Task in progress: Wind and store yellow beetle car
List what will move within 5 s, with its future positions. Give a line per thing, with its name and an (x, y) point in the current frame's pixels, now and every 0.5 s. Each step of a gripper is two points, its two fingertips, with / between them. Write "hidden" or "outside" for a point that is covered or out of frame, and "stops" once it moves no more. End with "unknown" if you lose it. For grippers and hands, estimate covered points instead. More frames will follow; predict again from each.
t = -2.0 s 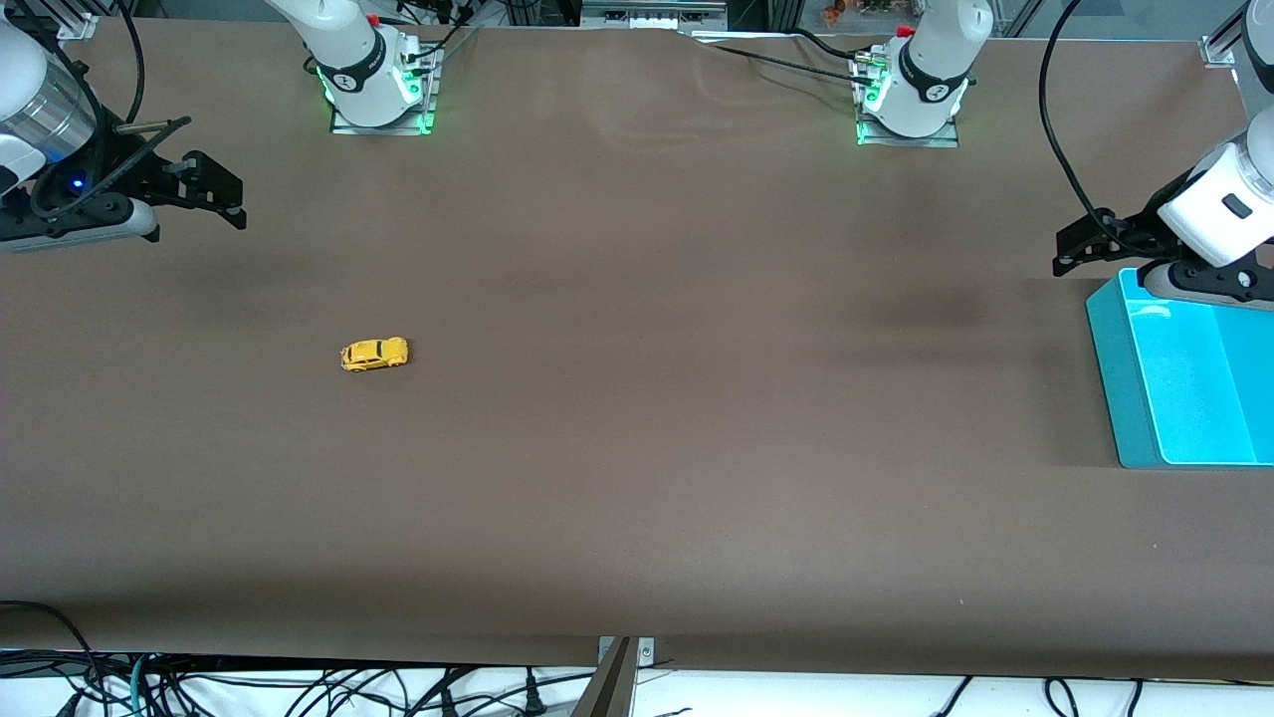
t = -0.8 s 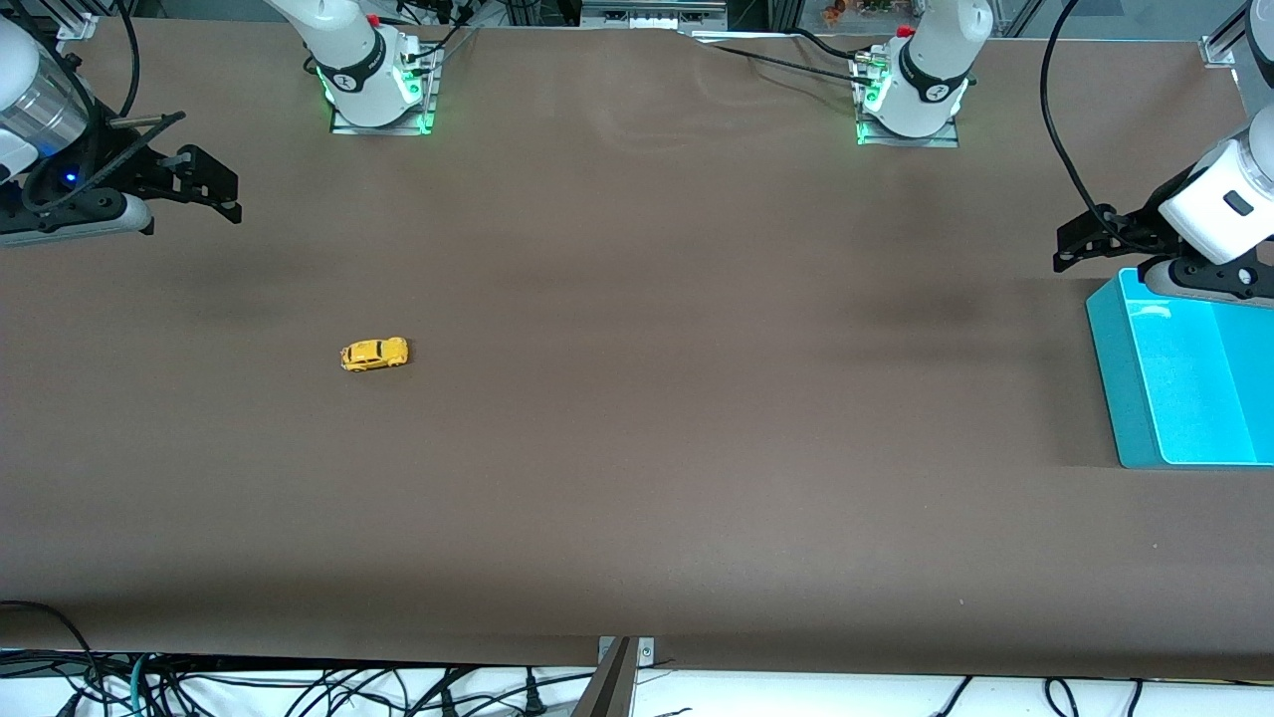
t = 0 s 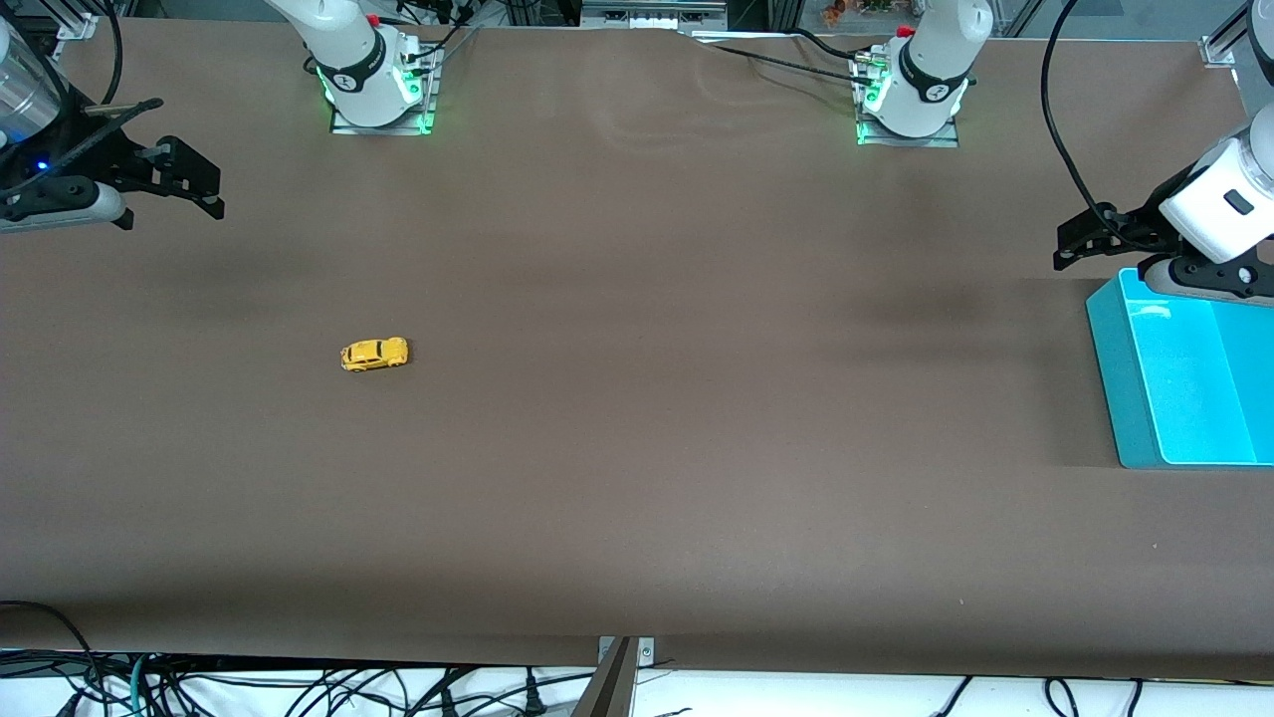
robot's right gripper: (134, 222)/(217, 212) (119, 219)/(204, 210) (120, 219)/(204, 210) (120, 219)/(204, 210) (120, 219)/(204, 210) (120, 219)/(204, 210) (120, 219)/(204, 210) (124, 221)/(208, 211) (147, 230)/(228, 218) (185, 246)/(265, 231) (250, 313)/(308, 270)

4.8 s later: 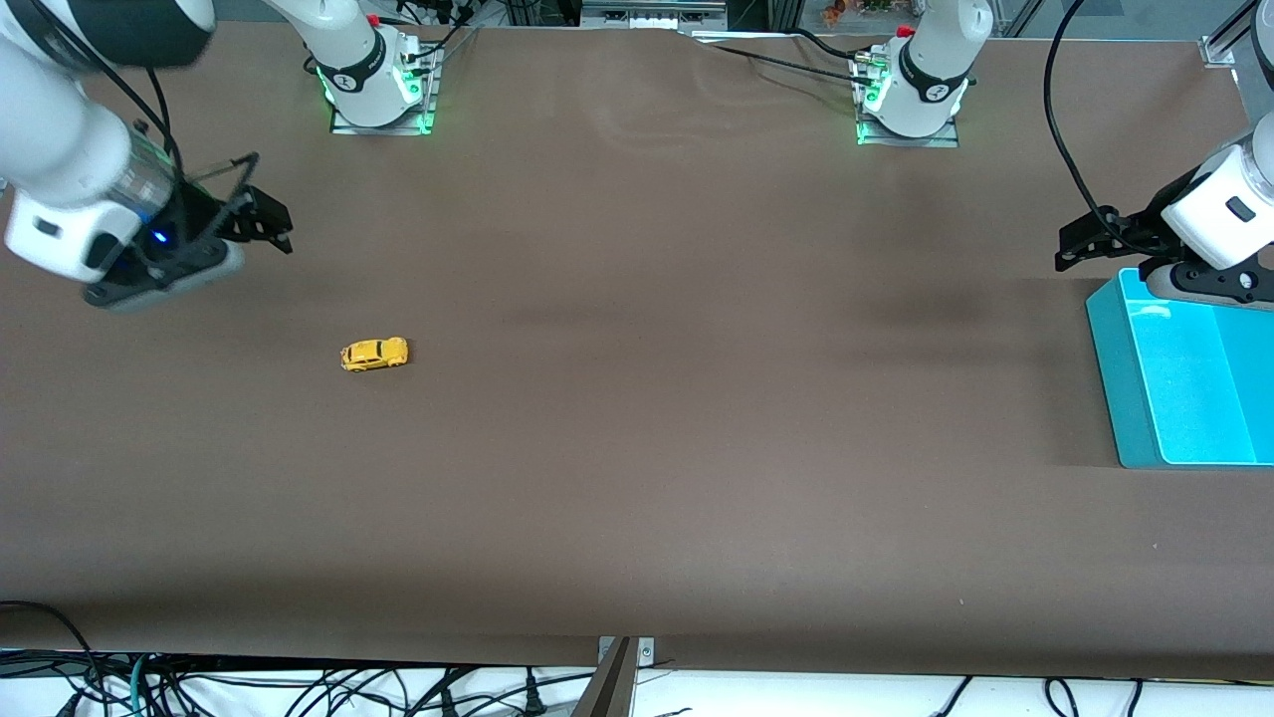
yellow beetle toy car: (374, 354) (374, 354) (374, 354) (374, 354) (374, 354) (370, 355) (355, 356) (323, 356) (280, 353) (301, 346) (441, 338)
robot's right gripper: (213, 278)/(285, 249) (298, 340)/(337, 287) (356, 361)/(370, 309) (362, 376)/(367, 328) (368, 379)/(372, 333) (371, 369)/(373, 346) (358, 370)/(360, 347) (318, 371)/(318, 348) (266, 363)/(266, 341) (256, 361)/(257, 338) (269, 378)/(273, 327)

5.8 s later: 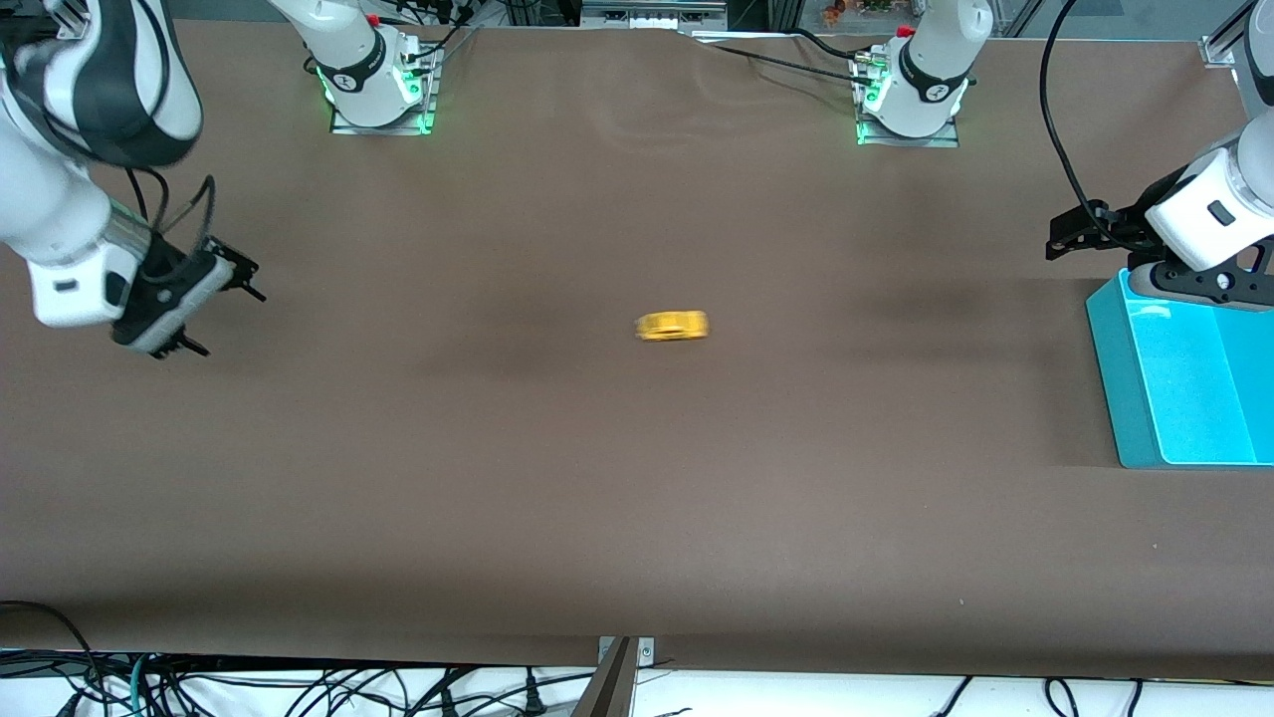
yellow beetle toy car: (673, 325) (788, 318) (903, 312) (928, 311) (928, 311) (928, 311) (928, 311) (928, 311) (928, 311) (936, 317) (944, 323)
robot's left gripper: (1052, 250)/(1125, 262) (1050, 248)/(1123, 261) (1046, 241)/(1115, 272) (1053, 236)/(1105, 288) (1036, 228)/(1068, 290) (984, 269)/(1004, 325) (952, 280)/(966, 331) (934, 281)/(947, 329) (922, 288)/(934, 335) (924, 292)/(933, 335) (928, 306)/(932, 331)
robot's right gripper: (204, 346)/(257, 297) (155, 279)/(227, 258) (133, 266)/(209, 254) stops

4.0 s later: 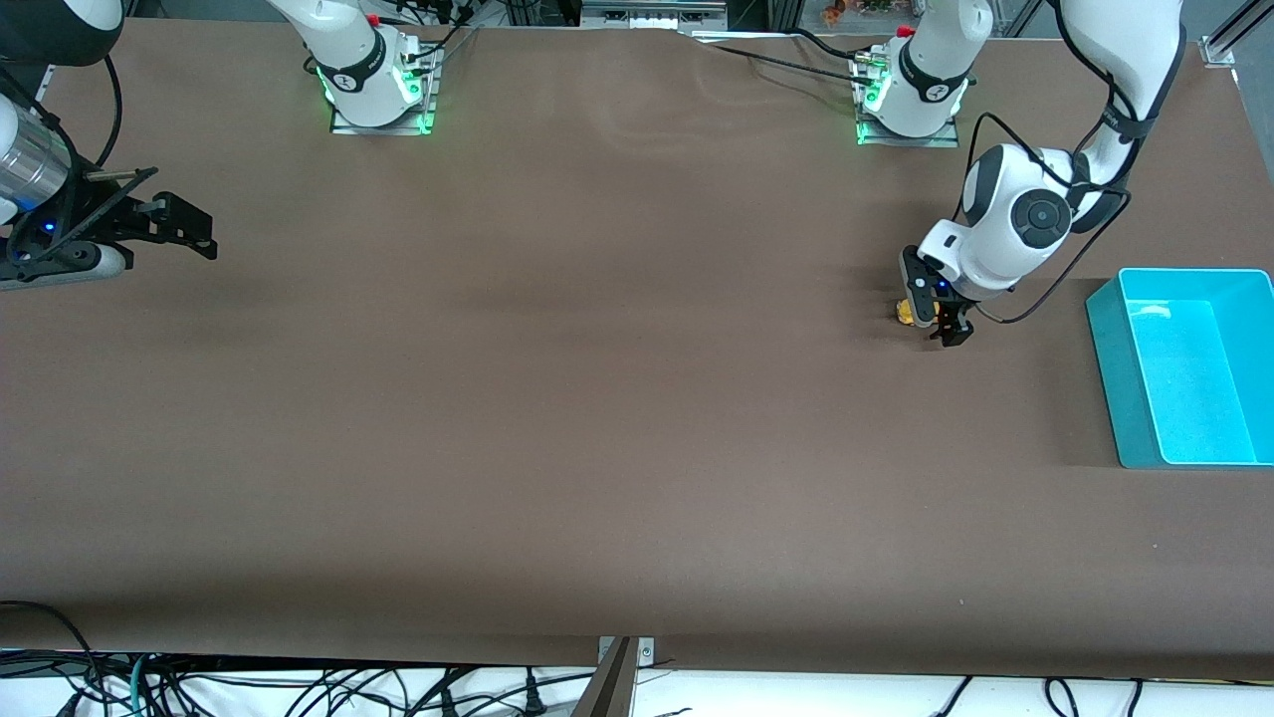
yellow beetle toy car: (928, 311) (936, 317) (944, 323) (980, 333) (1079, 346) (1174, 349) (1197, 349) (1186, 352) (1175, 354) stops
robot's left gripper: (922, 288)/(934, 334) (924, 292)/(933, 335) (927, 306)/(932, 331) (969, 318)/(976, 344) (1076, 332)/(1082, 362) (1184, 334)/(1189, 364) (1188, 336)/(1191, 364) (1204, 327)/(1207, 379) (1229, 312)/(1231, 371) (1141, 325)/(1155, 384) (1048, 324)/(1083, 376)

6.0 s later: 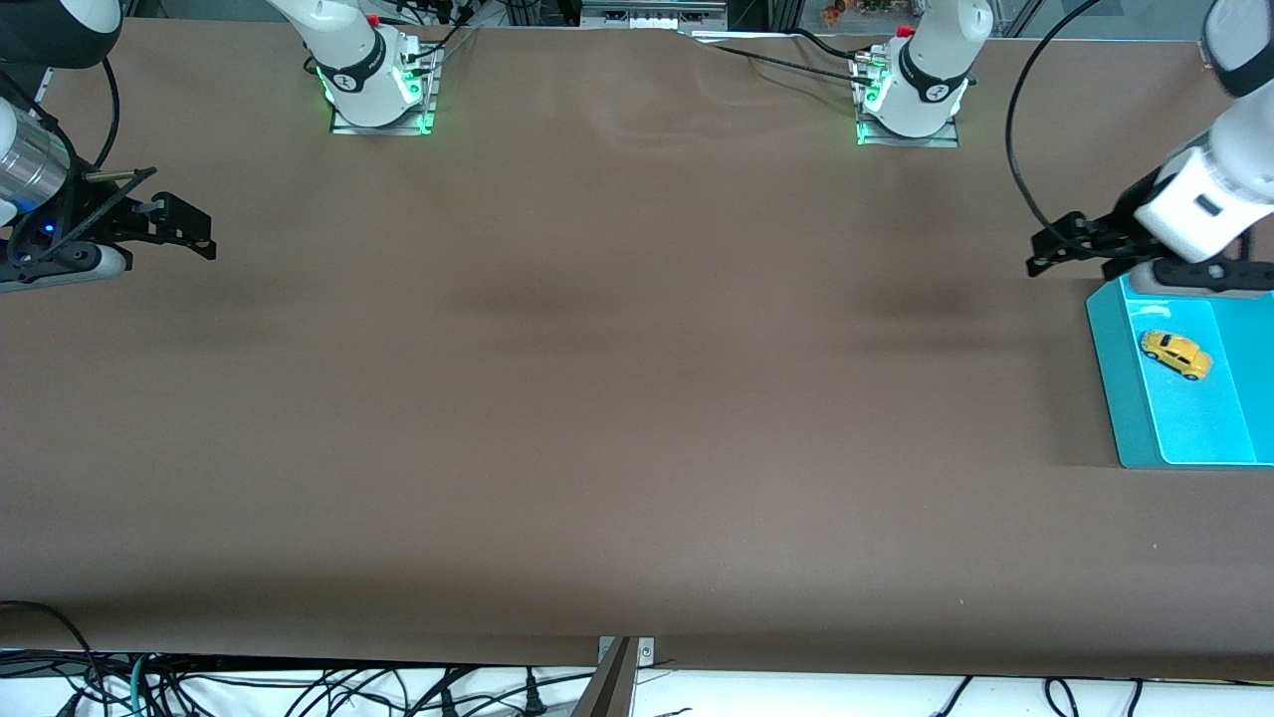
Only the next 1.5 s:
robot's left gripper: (1032, 268)/(1099, 272) (1053, 254)/(1123, 257) stops

